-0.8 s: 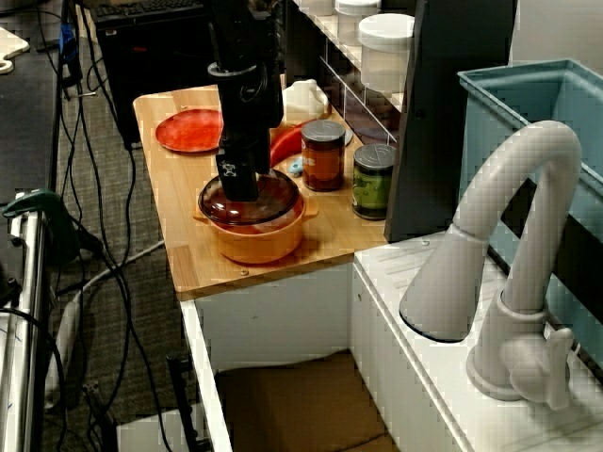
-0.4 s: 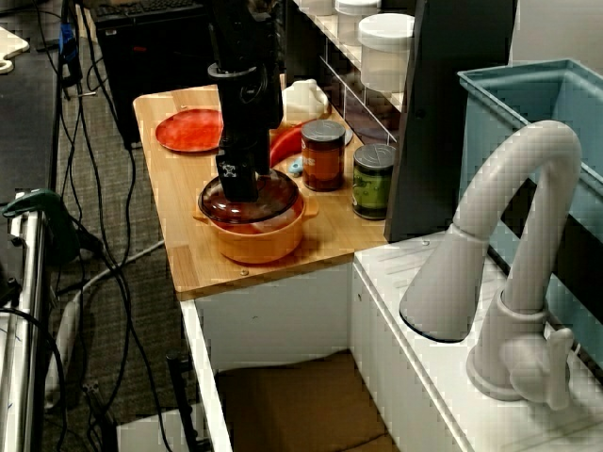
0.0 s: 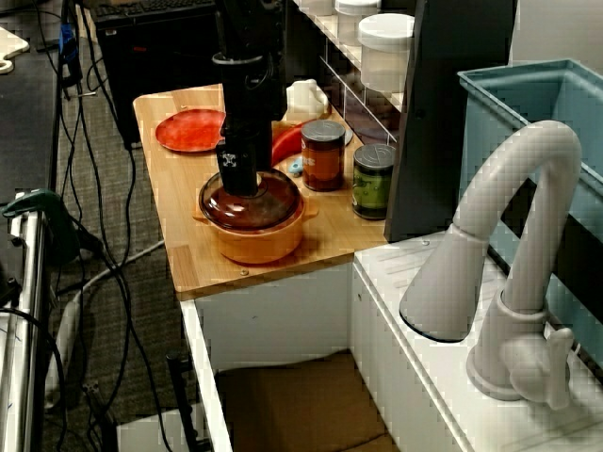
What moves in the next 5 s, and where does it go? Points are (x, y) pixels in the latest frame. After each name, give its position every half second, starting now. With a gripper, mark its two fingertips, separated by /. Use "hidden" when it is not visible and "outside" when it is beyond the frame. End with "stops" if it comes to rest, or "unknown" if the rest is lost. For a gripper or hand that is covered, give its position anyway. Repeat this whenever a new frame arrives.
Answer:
black robot gripper: (241, 193)/(259, 169) (240, 175)/(258, 153) (226, 137)/(244, 116) (220, 126)/(232, 112) (215, 116)/(220, 107) (215, 114)/(220, 106) (214, 125)/(219, 116) (215, 138)/(219, 129) (223, 148)/(228, 139) (229, 152)/(234, 142) (233, 156)/(237, 146)

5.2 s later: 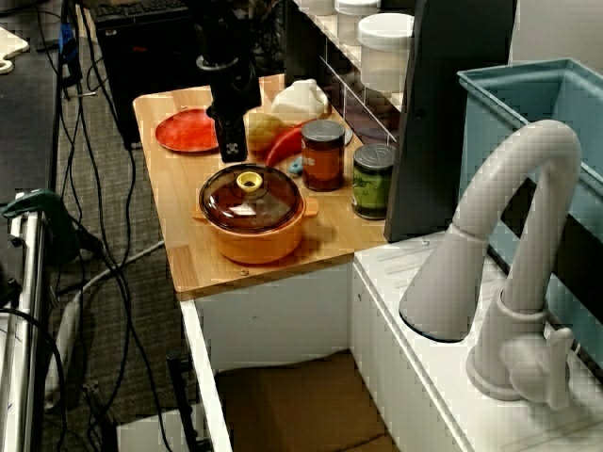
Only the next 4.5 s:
glass lid with yellow knob: (250, 197) (251, 199) (257, 204) (267, 211) (277, 217) (282, 220) stops
orange pot: (255, 220) (255, 220) (259, 223) (268, 229) (277, 234) (282, 237) stops
black robot gripper: (234, 160)/(238, 151) (250, 173)/(253, 163) (257, 178)/(261, 168) (253, 186)/(257, 176) (242, 195)/(247, 185) (232, 200)/(238, 190) (238, 183)/(244, 173) (256, 167)/(260, 158) (266, 174)/(269, 165) (261, 195)/(265, 186)

